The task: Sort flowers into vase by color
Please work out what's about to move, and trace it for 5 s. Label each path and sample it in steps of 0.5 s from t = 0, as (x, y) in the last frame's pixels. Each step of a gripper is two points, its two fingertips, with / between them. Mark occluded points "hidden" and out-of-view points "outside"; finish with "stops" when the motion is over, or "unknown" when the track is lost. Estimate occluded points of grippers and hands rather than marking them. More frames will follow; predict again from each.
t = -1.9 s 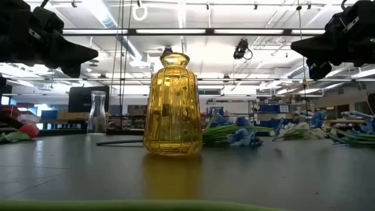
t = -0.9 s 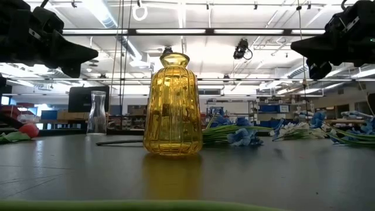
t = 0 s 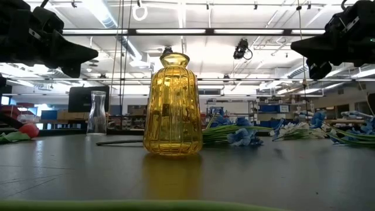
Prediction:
robot's left gripper: (97, 54)/(96, 53) (97, 54)/(96, 53) (100, 47)/(99, 46) (99, 40)/(99, 39) (99, 35)/(99, 33) (96, 55)/(96, 53) (99, 87)/(101, 86) (47, 111)/(57, 108) outside outside/(5, 132) (3, 136)/(18, 134)
robot's right gripper: (292, 46)/(291, 47) (292, 46)/(291, 47) (292, 46)/(291, 47) (288, 50)/(287, 51) (289, 43)/(288, 45) (289, 49)/(289, 51) (287, 61)/(287, 68) (284, 68)/(286, 77) (282, 76)/(284, 86) stops

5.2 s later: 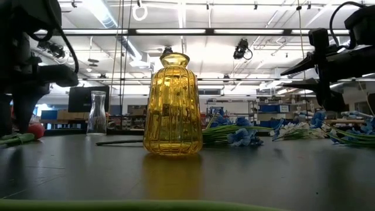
red tulip with green stem: (19, 136) (18, 137) (20, 136) (45, 110) (97, 56) (145, 19) (149, 13) (152, 15) (153, 15) (156, 16) (158, 16)
robot's left gripper: (10, 132)/(25, 130) (4, 135)/(32, 131) (18, 146)/(29, 145) (60, 106)/(61, 106) (130, 32)/(130, 31) outside outside outside outside outside outside
robot's right gripper: (281, 75)/(283, 85) (281, 77)/(283, 86) (280, 78)/(283, 87) (279, 68)/(280, 78) (268, 40)/(268, 52) (232, 3)/(233, 16) outside outside outside outside outside

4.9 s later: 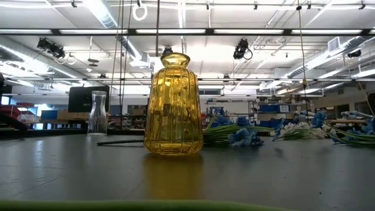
red tulip with green stem: (158, 18) (157, 12) (174, 14) (164, 14) (171, 29) (173, 49) (180, 52) (179, 52) (181, 55) stops

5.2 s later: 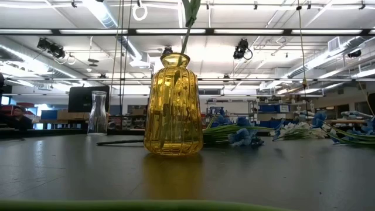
robot's left gripper: outside outside (143, 19)/outside (157, 66)/(160, 55) (177, 109)/(178, 103) (186, 139)/(187, 135) (186, 142)/(187, 142) (176, 122)/(176, 122) (159, 87)/(159, 87) outside outside
robot's right gripper: outside outside outside outside/(303, 16) outside/(309, 8) outside/(310, 7) outside/(310, 8) outside/(308, 6) outside/(300, 3) outside outside

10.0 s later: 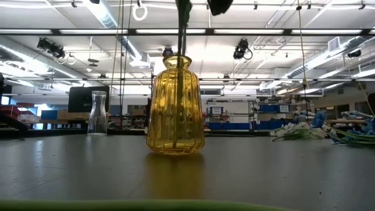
blue flower bunch: (350, 131) (350, 131) (350, 131) (350, 131) (350, 131) (350, 131) (350, 131) (350, 131) (351, 131) (353, 131) (304, 95)
robot's right gripper: outside outside/(181, 5) outside outside outside/(288, 15) (336, 29)/(349, 40) (368, 80)/outside outside outside outside (307, 106)/(311, 108)

